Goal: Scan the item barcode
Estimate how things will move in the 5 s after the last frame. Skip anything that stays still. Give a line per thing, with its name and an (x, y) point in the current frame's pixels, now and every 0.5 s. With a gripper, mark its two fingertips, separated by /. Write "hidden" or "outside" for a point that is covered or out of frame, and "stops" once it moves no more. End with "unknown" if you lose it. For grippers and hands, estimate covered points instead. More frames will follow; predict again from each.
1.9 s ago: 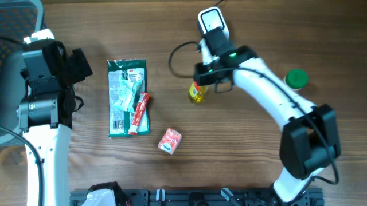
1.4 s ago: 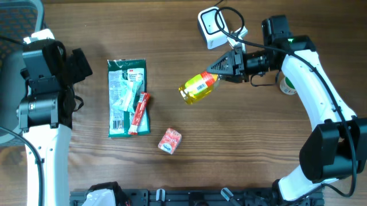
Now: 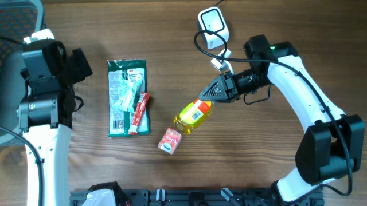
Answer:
small yellow oil bottle: (195, 114) (195, 114) (195, 114) (201, 109) (217, 102) (228, 88) (232, 70) (229, 51) (227, 32) (225, 17) (222, 16)
robot's right gripper: (200, 97)/(202, 99) (200, 97)/(202, 99) (200, 97)/(202, 98) (199, 94)/(202, 95) (220, 89)/(230, 89) (226, 83)/(236, 82) (229, 56)/(240, 54) (229, 22)/(240, 17) outside (210, 11)/(218, 6) (206, 11)/(213, 6)

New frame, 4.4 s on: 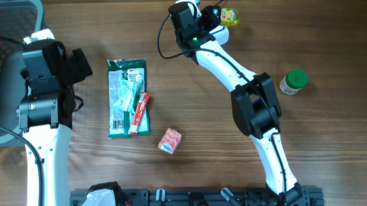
small yellow oil bottle: (225, 17) (223, 16) (221, 15) (234, 26) (263, 80) (266, 82) (264, 90) (264, 96) (267, 95) stops
robot's right gripper: (211, 13)/(218, 8) (206, 11)/(214, 6) (206, 11)/(213, 6) (216, 17)/(224, 11) (256, 63)/(268, 62) (262, 72)/(273, 73) (267, 74)/(279, 77) (261, 82)/(272, 84) (265, 80)/(276, 82) (264, 73)/(282, 75) (262, 55)/(267, 55)

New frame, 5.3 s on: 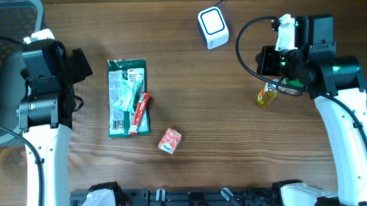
robot's right gripper: (255, 58)/(255, 58) (196, 85)/(202, 85) (183, 95)/(196, 94) (183, 94)/(198, 93) (180, 102)/(194, 100) (169, 144)/(171, 144) (167, 144)/(167, 144) (159, 152)/(161, 152) (158, 162)/(158, 162) (165, 143)/(166, 143) (182, 131)/(183, 131)

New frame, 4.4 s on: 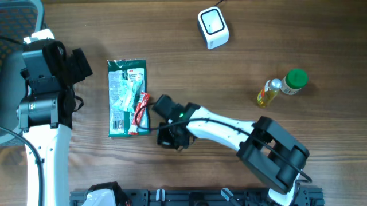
small red tissue pack: hidden hidden (188, 118) hidden hidden hidden hidden (173, 110) (173, 110) (173, 110) (178, 106)
robot's right gripper: (163, 147)/(164, 147) (177, 125)/(178, 126) (196, 133)/(196, 133) (183, 106)/(188, 106) (170, 110)/(177, 108) (163, 110)/(172, 106) (169, 105)/(178, 102) (175, 108)/(184, 106) (173, 109)/(180, 107) (173, 109)/(180, 107) (176, 111)/(179, 111)

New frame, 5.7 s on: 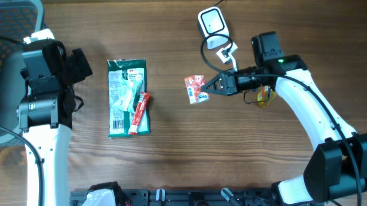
small red tissue pack: (197, 89) (196, 89) (196, 88) (197, 89) (212, 74) (233, 49) hidden hidden hidden hidden (244, 54)
robot's right gripper: (203, 89)/(203, 89) (202, 88)/(202, 88) (202, 88)/(202, 88) (202, 88)/(202, 88) (216, 91)/(216, 91) (245, 32)/(246, 32) (226, 26)/(227, 26) (218, 14)/(219, 14) (221, 16)/(221, 16) (219, 22)/(219, 22) (251, 69)/(252, 69)

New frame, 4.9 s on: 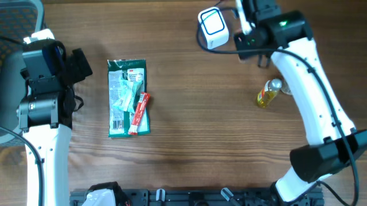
small red tissue pack: (244, 49) (243, 75) (243, 101) stops
robot's right gripper: (250, 51)/(250, 51) (245, 92)/(245, 92) (244, 100)/(249, 100) (246, 98)/(254, 98) (255, 98)/(263, 97) (241, 90)/(251, 89) (147, 90)/(168, 88) (118, 121)/(132, 119) (124, 126)/(133, 125) (129, 126)/(140, 125) (138, 128)/(138, 128)

